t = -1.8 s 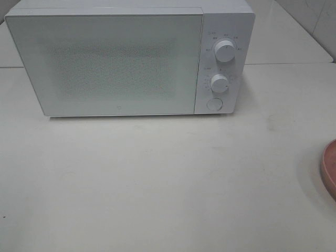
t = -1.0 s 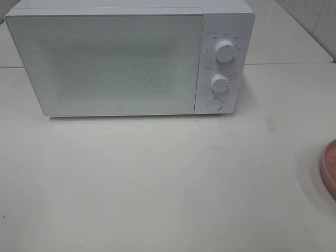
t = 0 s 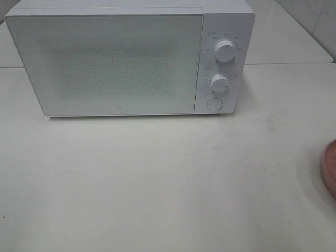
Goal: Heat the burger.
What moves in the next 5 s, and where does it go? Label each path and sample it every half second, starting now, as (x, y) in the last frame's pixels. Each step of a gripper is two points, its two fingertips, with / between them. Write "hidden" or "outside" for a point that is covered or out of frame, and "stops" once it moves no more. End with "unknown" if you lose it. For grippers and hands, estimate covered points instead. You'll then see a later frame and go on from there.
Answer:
black robot gripper: outside (327, 84)/(334, 85) (303, 67)/(310, 68) (265, 82)/(270, 84) (235, 102)/(239, 103) (226, 116)/(230, 117) (230, 111)/(233, 114) (241, 110)/(242, 115) (233, 116)/(235, 120) (225, 121)/(226, 126) (217, 113)/(218, 117)

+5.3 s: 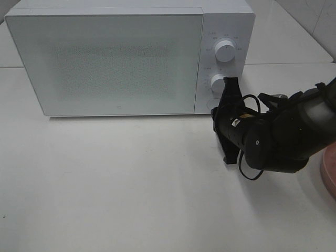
white microwave door: (112, 65) (112, 65) (112, 65) (112, 65) (108, 77) (86, 104) (66, 120) stops
black robot gripper: (213, 109)/(215, 113) (211, 102)/(213, 106) (214, 101)/(215, 106) (214, 101)/(215, 106) (212, 102)/(213, 106) (212, 102)/(213, 106) (214, 103)/(215, 108) (207, 112)/(208, 116) (217, 137)/(224, 137) (231, 157)/(245, 155) (257, 166)/(283, 162)

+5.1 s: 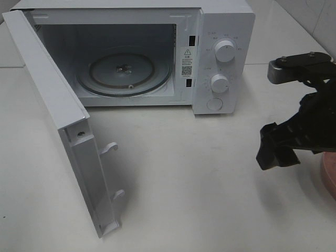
pink plate: (332, 170) (332, 170) (332, 170) (332, 170) (332, 170) (335, 176) hidden hidden hidden hidden (333, 171)
black robot gripper: (262, 167)/(290, 164) (307, 165)/(334, 161) (319, 173)/(335, 166) (312, 186)/(334, 175) (310, 193)/(333, 181) (329, 187)/(334, 182) (333, 187)/(335, 182) (334, 183)/(335, 179) (334, 179)/(335, 175) (329, 175)/(332, 170) (307, 186)/(313, 179)

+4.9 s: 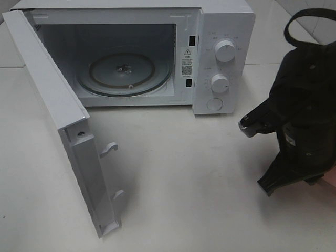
pink plate: (334, 171) (328, 173) (321, 176) hidden (244, 136) (208, 121) (192, 123) (189, 122) (182, 121) (179, 125) (170, 122)
burger: hidden (330, 145) (312, 138) (285, 128) (252, 110) (206, 93) (181, 96) (177, 95) (169, 94) (166, 100) (157, 96)
black robot gripper: (311, 184)/(316, 177) (296, 194)/(302, 186) (283, 200)/(286, 189) (267, 188)/(268, 177) (247, 166)/(247, 156) (224, 154)/(223, 145) (214, 156)/(213, 147) (215, 150)/(214, 141) (216, 143)/(216, 134) (219, 144)/(219, 135) (211, 143)/(211, 134)

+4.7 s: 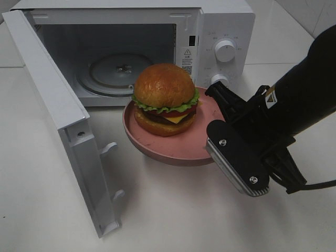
pink plate: (178, 125) (164, 120) (150, 107) (140, 100) (129, 94) (126, 84) (124, 72) stops
burger: (165, 100) (152, 93) (141, 81) (132, 77) (124, 72) (119, 63) (117, 52) stops
black robot gripper: (219, 144)/(219, 135) (205, 142)/(205, 133) (181, 128)/(181, 119) (167, 118)/(167, 110) (152, 108)/(152, 101) (143, 99)/(143, 92) (136, 90)/(136, 83) (135, 90)/(135, 84) (133, 91)/(133, 85) (133, 93)/(133, 79) (133, 98)/(133, 66)

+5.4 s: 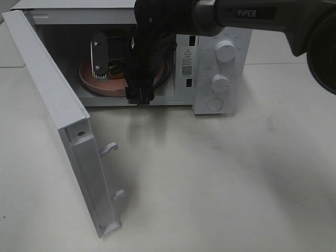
black robot gripper: (131, 98)/(133, 56) (141, 106)/(145, 52) (153, 116)/(159, 50) (180, 138)/(191, 64) (218, 165)/(237, 85) outside outside outside outside outside outside

